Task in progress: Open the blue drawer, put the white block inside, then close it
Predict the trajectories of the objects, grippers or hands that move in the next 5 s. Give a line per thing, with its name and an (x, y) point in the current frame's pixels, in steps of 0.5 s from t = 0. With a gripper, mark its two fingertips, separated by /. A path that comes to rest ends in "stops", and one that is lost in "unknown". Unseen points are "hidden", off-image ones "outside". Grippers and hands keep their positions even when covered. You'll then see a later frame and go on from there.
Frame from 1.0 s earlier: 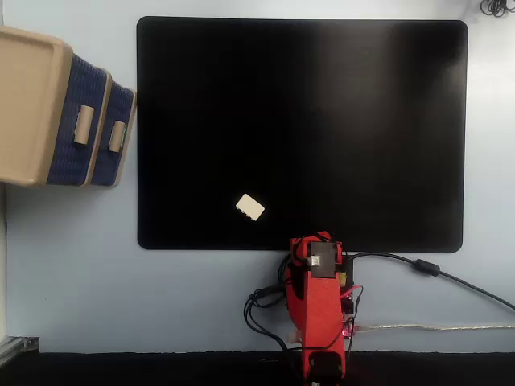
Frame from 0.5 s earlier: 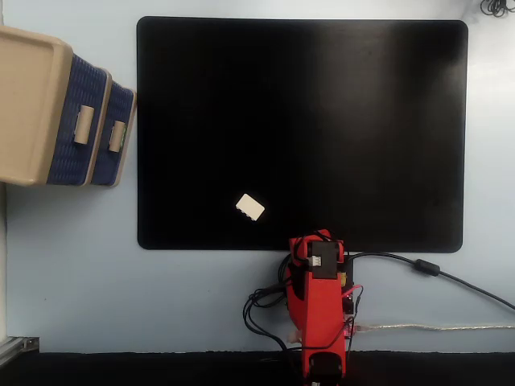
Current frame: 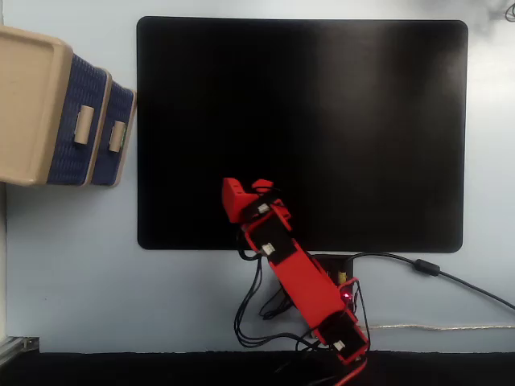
white block: hidden (250, 207) (250, 207) (250, 207) (250, 207) (250, 207) (250, 207) (250, 207) (248, 208) (250, 206) (253, 197)
blue drawer with beige handle: (109, 134) (109, 134) (109, 134) (114, 135) (124, 137) (129, 138) stops
red robot gripper: (227, 179)/(238, 191) (150, 133)/(155, 140) (122, 142)/(132, 145) (121, 143)/(131, 146) (154, 157)/(161, 161) (183, 174)/(192, 175) (211, 193)/(223, 187) (238, 211)/(254, 200) (243, 215)/(256, 203) (245, 213)/(256, 202) (247, 206)/(260, 195)

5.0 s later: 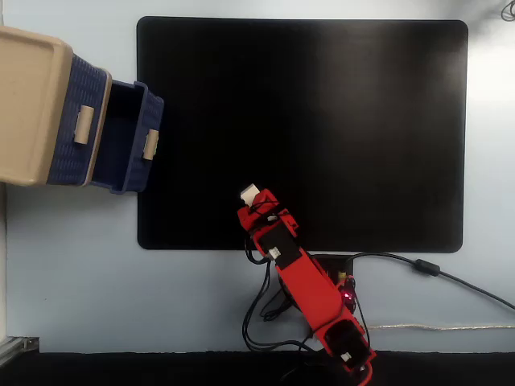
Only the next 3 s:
white block: (253, 197) (141, 150) (121, 133) (125, 138) hidden hidden hidden
blue drawer with beige handle: (129, 138) (129, 138) (129, 138) (124, 136) (115, 135) (109, 134) (109, 134)
red robot gripper: (247, 206)/(260, 195) (123, 154)/(146, 162) (95, 131)/(126, 142) (120, 132)/(138, 140) (123, 130)/(133, 137) (176, 129)/(187, 138) (270, 199)/(280, 202)

